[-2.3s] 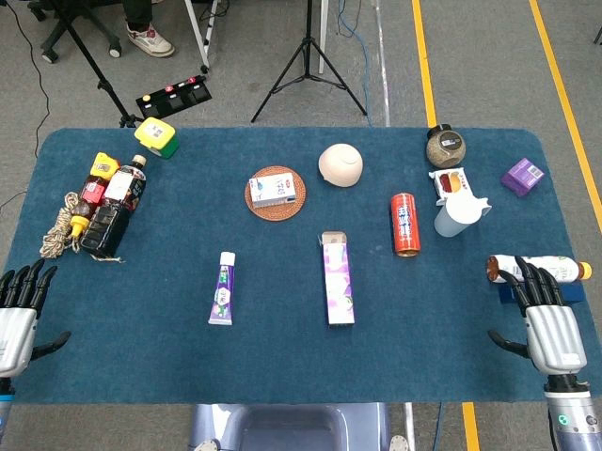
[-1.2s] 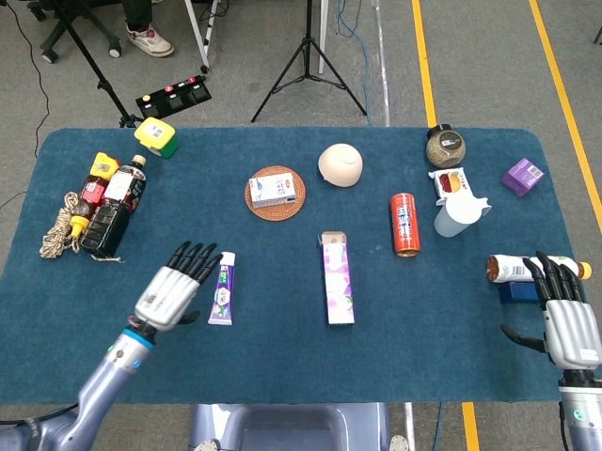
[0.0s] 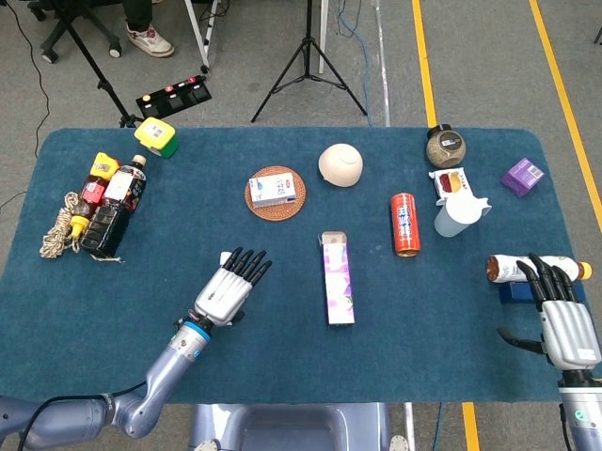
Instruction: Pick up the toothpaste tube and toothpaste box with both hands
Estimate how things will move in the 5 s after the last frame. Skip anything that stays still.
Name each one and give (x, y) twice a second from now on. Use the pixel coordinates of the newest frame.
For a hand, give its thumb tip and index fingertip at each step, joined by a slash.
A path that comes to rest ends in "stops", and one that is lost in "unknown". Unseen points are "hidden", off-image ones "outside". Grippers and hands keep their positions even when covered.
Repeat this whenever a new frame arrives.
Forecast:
purple toothpaste tube: (223, 288) (219, 287) (213, 284) (202, 273) (202, 273) (202, 273) (201, 273) (197, 272) (183, 261) (159, 242) (135, 226)
left robot hand: (244, 313)/(272, 262) (228, 307)/(252, 255) (210, 299)/(231, 245) (190, 287)/(207, 230) (194, 292)/(212, 238) (198, 290)/(210, 249) (197, 287)/(207, 251) (193, 283)/(203, 250) (181, 271)/(186, 241) (158, 253)/(157, 223) (136, 238)/(130, 208)
right robot hand: (498, 330)/(517, 261) (496, 331)/(514, 263) (493, 333)/(510, 265) (491, 335)/(507, 267) (490, 336)/(504, 268) (489, 336)/(504, 268) (489, 336)/(503, 268) (488, 336)/(501, 268) (477, 340)/(483, 272) (437, 347)/(423, 282) (372, 354)/(340, 298)

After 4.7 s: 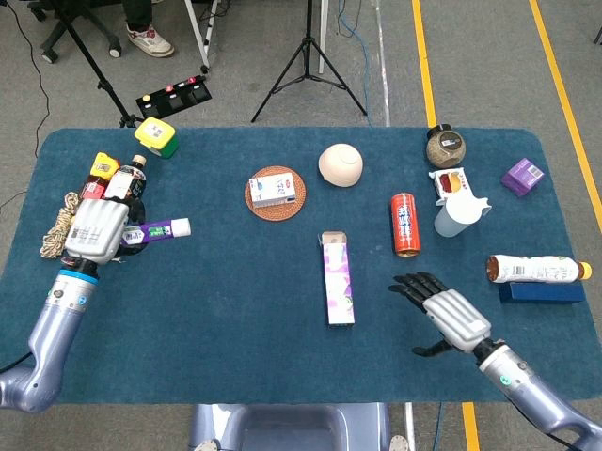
purple toothpaste tube: (147, 233) (128, 221) (131, 222) (134, 224) (134, 224) (126, 223) (120, 222) stops
purple and white toothpaste box: (337, 280) (337, 280) (338, 280) (348, 272) (372, 254) (372, 254) (372, 254) (370, 260) (368, 276) (367, 291) (367, 291)
left robot hand: (146, 244)/(142, 214) (129, 233)/(122, 204) (132, 235)/(126, 207) (134, 236)/(128, 208) (134, 236)/(128, 208) (127, 235)/(121, 207) (121, 235)/(115, 206) stops
right robot hand: (413, 350)/(388, 288) (344, 356)/(308, 304) (330, 372)/(294, 323) (354, 360)/(322, 312) (398, 324)/(373, 275) (370, 311)/(344, 256) (359, 287)/(347, 228) (356, 290)/(345, 232) (357, 303)/(339, 245) (368, 309)/(345, 250) (385, 315)/(369, 255)

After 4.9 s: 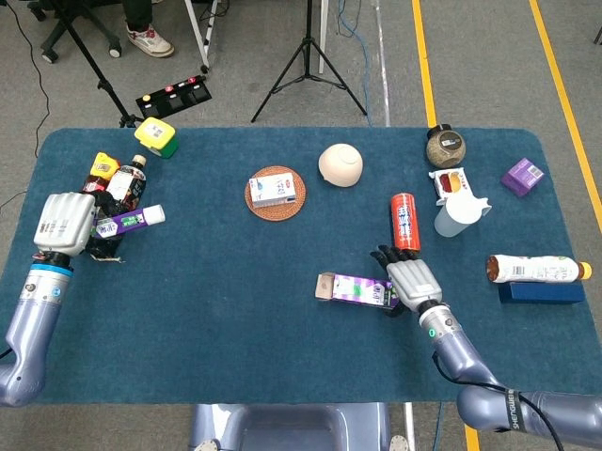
purple toothpaste tube: (120, 224) (119, 224) (118, 224) (123, 228) (140, 242) (187, 255) (223, 264) (246, 269) (260, 273) (274, 268) (292, 259)
purple and white toothpaste box: (367, 291) (367, 291) (367, 291) (363, 289) (343, 287) (321, 277) (311, 274) (308, 276) (304, 278) (306, 274) (314, 263)
left robot hand: (121, 236)/(115, 208) (120, 236)/(115, 208) (119, 236)/(113, 208) (124, 241)/(120, 212) (141, 254)/(136, 226) (185, 266)/(185, 238) (217, 275)/(221, 246) (236, 281)/(242, 250) (247, 284)/(253, 253) (257, 277)/(268, 230) (231, 248)/(237, 182)
right robot hand: (387, 314)/(371, 254) (380, 318)/(365, 260) (380, 312)/(369, 269) (373, 308)/(365, 273) (357, 305)/(347, 270) (334, 295)/(325, 260) (323, 293)/(315, 257) (319, 295)/(311, 259) (316, 297)/(307, 260) (317, 293)/(311, 256) (326, 284)/(323, 247)

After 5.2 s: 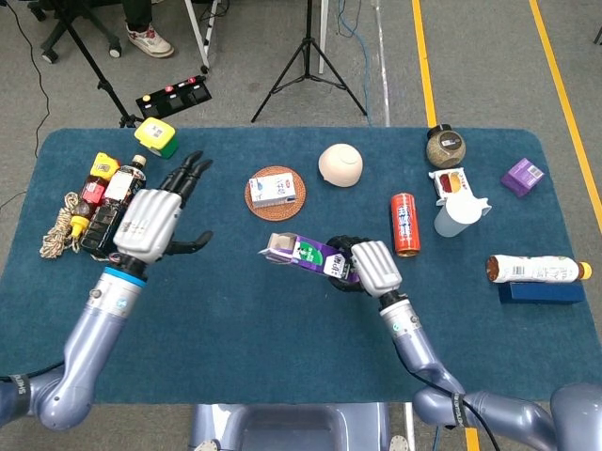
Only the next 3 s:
purple and white toothpaste box: (318, 257) (321, 243) (324, 232) (328, 230) (329, 242) (336, 259) (342, 270)
left robot hand: (211, 233)/(212, 162) (151, 214)/(140, 140) (140, 213)/(127, 138) (139, 214)/(126, 139) (135, 214)/(122, 141) (134, 216)/(123, 144) (126, 225)/(117, 150)
right robot hand: (330, 280)/(328, 243) (329, 266)/(334, 228) (326, 256)/(337, 218) (328, 254)/(340, 216) (331, 264)/(339, 226) (347, 278)/(343, 241) (359, 289)/(342, 240)

